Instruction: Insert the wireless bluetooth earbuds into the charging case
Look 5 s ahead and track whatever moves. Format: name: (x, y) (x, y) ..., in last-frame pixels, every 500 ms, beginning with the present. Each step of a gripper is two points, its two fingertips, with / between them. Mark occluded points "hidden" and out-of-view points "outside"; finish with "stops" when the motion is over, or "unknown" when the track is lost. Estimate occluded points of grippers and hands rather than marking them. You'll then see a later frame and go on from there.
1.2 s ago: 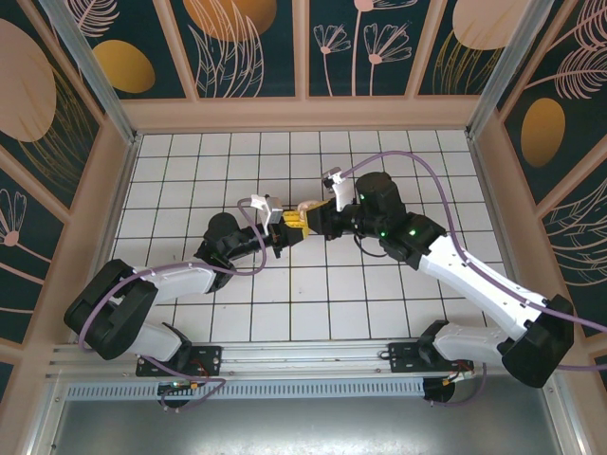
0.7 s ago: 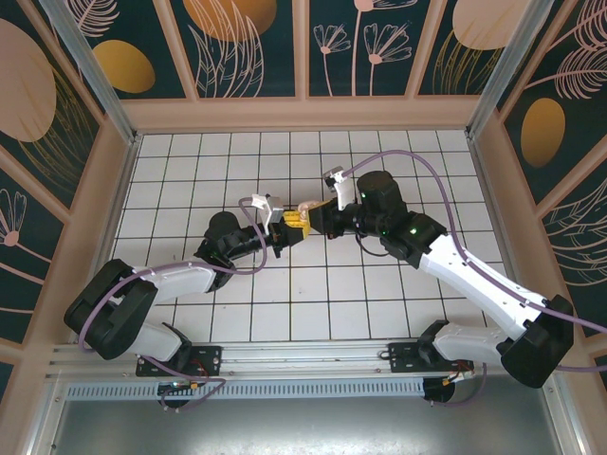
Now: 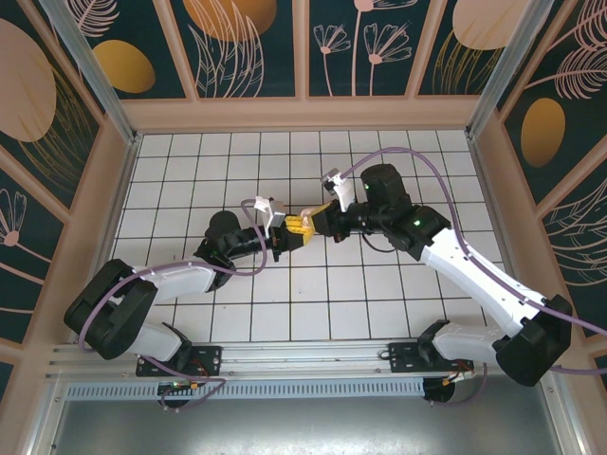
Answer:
round pink charging case: (310, 214) (310, 215) (310, 216) (309, 217) hidden hidden hidden (314, 220) (325, 222) (338, 224) (343, 225)
robot's right gripper: (310, 219)/(312, 217) (309, 221)/(314, 216) (307, 217)/(314, 209) (304, 218)/(308, 214) (302, 221)/(304, 218) (303, 220)/(309, 213) (313, 216)/(323, 207) (314, 224)/(320, 214) (355, 206)/(369, 208) (356, 215)/(370, 218) (357, 216)/(370, 219)

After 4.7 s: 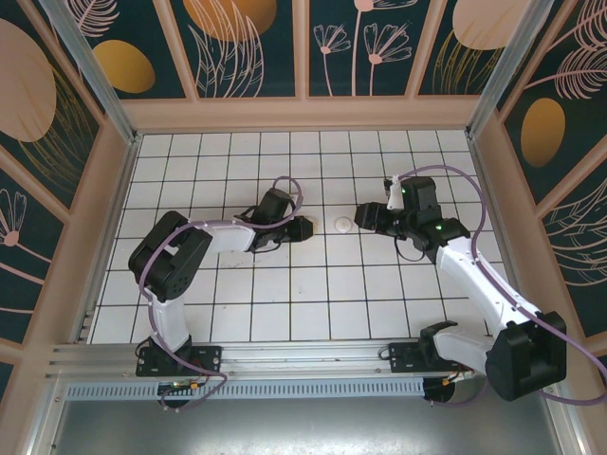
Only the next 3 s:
robot's left gripper: (307, 230)/(310, 230) (292, 227)/(306, 225) (214, 198)/(245, 191) (143, 234)/(175, 215) (152, 222)/(186, 211) (152, 214)/(185, 204) (152, 214)/(185, 204)
robot's right gripper: (356, 215)/(370, 218) (357, 215)/(373, 218) (380, 208)/(411, 216) (405, 206)/(438, 213) (412, 207)/(444, 214) stops

